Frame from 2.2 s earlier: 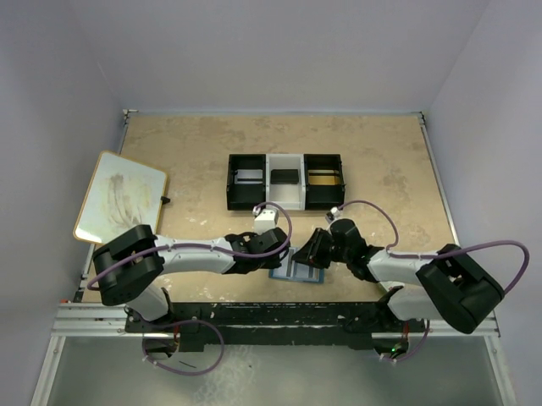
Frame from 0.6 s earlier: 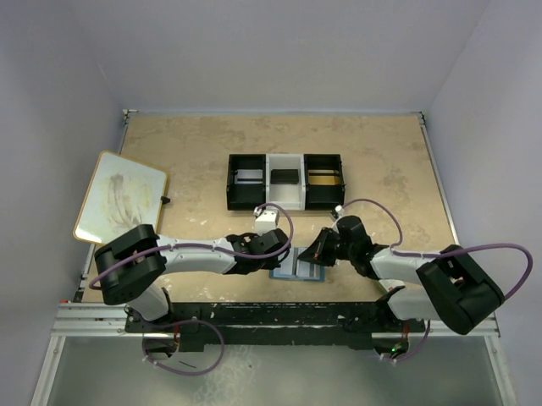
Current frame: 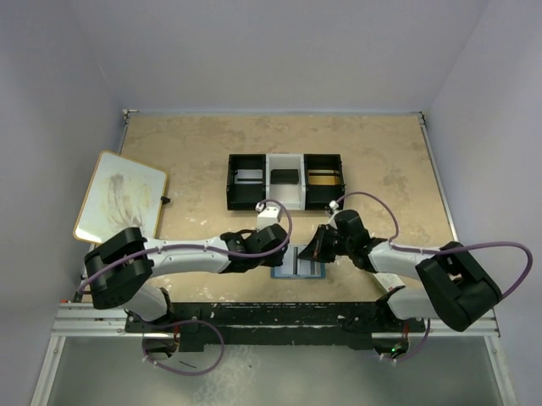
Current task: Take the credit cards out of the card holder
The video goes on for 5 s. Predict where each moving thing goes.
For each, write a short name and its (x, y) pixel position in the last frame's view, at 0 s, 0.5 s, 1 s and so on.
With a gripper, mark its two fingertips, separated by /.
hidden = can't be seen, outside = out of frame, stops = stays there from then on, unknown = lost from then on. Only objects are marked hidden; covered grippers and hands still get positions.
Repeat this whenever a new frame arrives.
silver credit card with dark stripe: (302, 261) (302, 261) (300, 261) (299, 261) (297, 261) (299, 260) (302, 259) (304, 251) (302, 238) (283, 208) (263, 177)
robot's left gripper: (278, 254)/(282, 255) (286, 256)/(287, 256) (284, 257)/(285, 257) (284, 257)/(285, 257) (285, 257)/(285, 257) (284, 257)/(285, 257) (281, 257)/(282, 257) (280, 254)/(283, 254) (260, 239)/(278, 240) (192, 208)/(213, 201) (155, 204)/(176, 194)
robot's right gripper: (299, 255)/(299, 255) (299, 255)/(299, 255) (296, 255)/(299, 256) (298, 258)/(298, 258) (297, 257)/(299, 258) (300, 258)/(300, 258) (304, 255)/(304, 255) (308, 249)/(308, 249) (305, 237)/(305, 237) (300, 210)/(300, 210) (272, 166)/(272, 166)

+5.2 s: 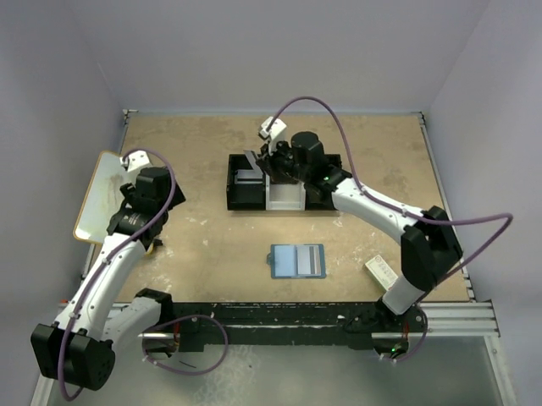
silver credit card with dark stripe: (253, 162) (245, 161) (245, 169) (244, 173) hidden hidden hidden hidden hidden hidden (253, 176)
robot's left gripper: (151, 201)/(172, 190) (149, 201)/(171, 190) (149, 202)/(171, 191) (148, 201)/(171, 190) (142, 201)/(164, 188) (140, 201)/(162, 187) (141, 202)/(163, 189) (142, 201)/(165, 188) (143, 200)/(166, 188) (145, 200)/(167, 188) (148, 200)/(170, 188)
robot's right gripper: (258, 160)/(258, 160) (245, 159)/(245, 159) (245, 163)/(245, 163) (246, 165)/(246, 165) (248, 169)/(248, 169) (249, 164)/(249, 164) (251, 167)/(251, 167) (254, 172)/(254, 170) (253, 178)/(254, 170) (248, 179)/(251, 168) (264, 149)/(286, 131)

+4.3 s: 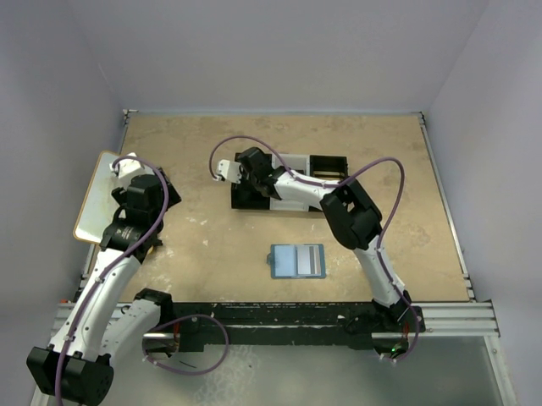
robot's left gripper: (144, 200)/(167, 188) (146, 200)/(169, 188) (154, 199)/(177, 188) (160, 199)/(183, 190) (162, 199)/(184, 190) (164, 200)/(185, 191) (233, 224)/(252, 221) (250, 255)/(269, 253) (259, 260)/(266, 259) stops
robot's right gripper: (251, 181)/(253, 170) (249, 159)/(259, 144) (290, 185)/(312, 179) (306, 240)/(320, 243) (301, 252)/(314, 256) (298, 253)/(311, 256) (297, 252)/(309, 255) (295, 254)/(308, 256) (294, 260)/(304, 262) (292, 263)/(301, 266) (300, 258)/(309, 261)

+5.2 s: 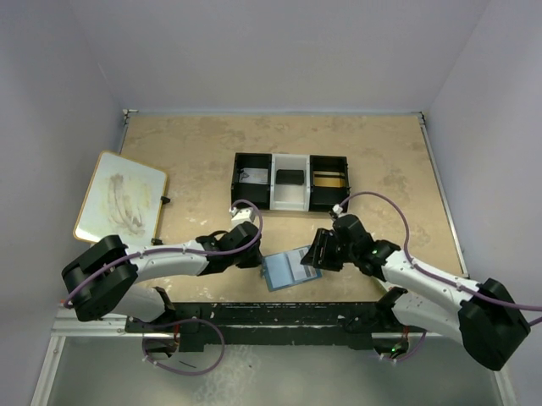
blue card holder: (291, 268) (291, 269) (291, 269) (291, 270) (291, 270) (290, 270) (283, 268) (277, 266) (286, 266) stops
robot's left gripper: (264, 259)/(264, 259) (264, 259)/(264, 259) (263, 258)/(263, 258) (265, 257)/(265, 257) (260, 253)/(265, 253) (276, 243)/(285, 244) (270, 253)/(279, 255) (261, 260)/(269, 260) (275, 270)/(283, 269) (263, 254)/(271, 253) (254, 250)/(264, 249)
robot's right gripper: (301, 260)/(311, 263) (296, 264)/(306, 267) (294, 264)/(302, 267) (296, 266)/(299, 267) (302, 256)/(315, 261) (302, 277)/(313, 283) (298, 269)/(310, 278) (279, 240)/(293, 248) (281, 231)/(296, 235) (288, 247)/(295, 251) (285, 262)/(290, 267)

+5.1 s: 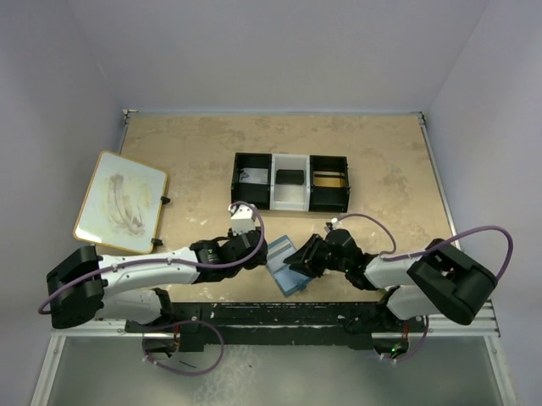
blue card holder: (287, 266) (286, 265) (285, 261) (281, 256) stops
robot's left gripper: (256, 249)/(266, 249) (269, 246)/(278, 247) (271, 254)/(275, 254) (270, 254)/(274, 255) (262, 245)/(270, 245) (258, 253)/(268, 253) (268, 253)/(274, 252) (273, 252)/(277, 252) (280, 258)/(286, 258) (286, 259)/(296, 260) (282, 254)/(295, 255)
robot's right gripper: (285, 261)/(289, 266) (287, 257)/(291, 263) (287, 256)/(287, 257) (282, 248)/(283, 249) (282, 248)/(282, 248) (281, 248)/(281, 248) (281, 248)/(281, 248) (284, 245)/(288, 247) (303, 235)/(309, 238) (310, 240)/(317, 244) (306, 240)/(315, 245)

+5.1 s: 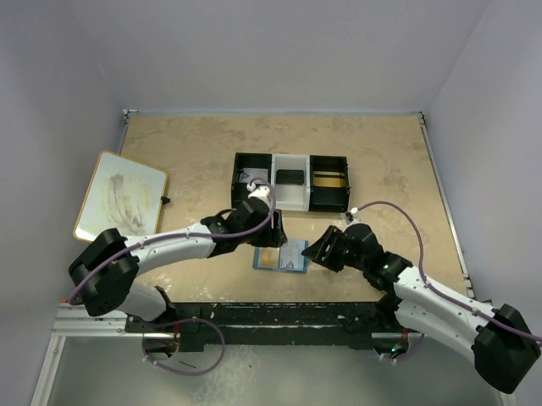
blue card holder: (280, 255) (280, 255) (281, 256) (286, 260) (297, 264) stops
robot's left gripper: (272, 238)/(286, 239) (274, 235)/(287, 239) (273, 240)/(286, 245) (268, 256)/(282, 259) (293, 279)/(305, 281) (281, 271)/(294, 273) (279, 247)/(290, 248) (288, 251)/(293, 252) (278, 249)/(281, 250) (272, 250)/(275, 251) (290, 242)/(296, 243)
robot's right gripper: (302, 252)/(310, 257) (294, 272)/(304, 278) (291, 264)/(299, 274) (291, 241)/(302, 251) (284, 238)/(296, 242) (294, 229)/(305, 234) (298, 259)/(303, 263) (298, 260)/(300, 263) (296, 259)/(298, 261) (299, 259)/(299, 259) (303, 265)/(303, 265)

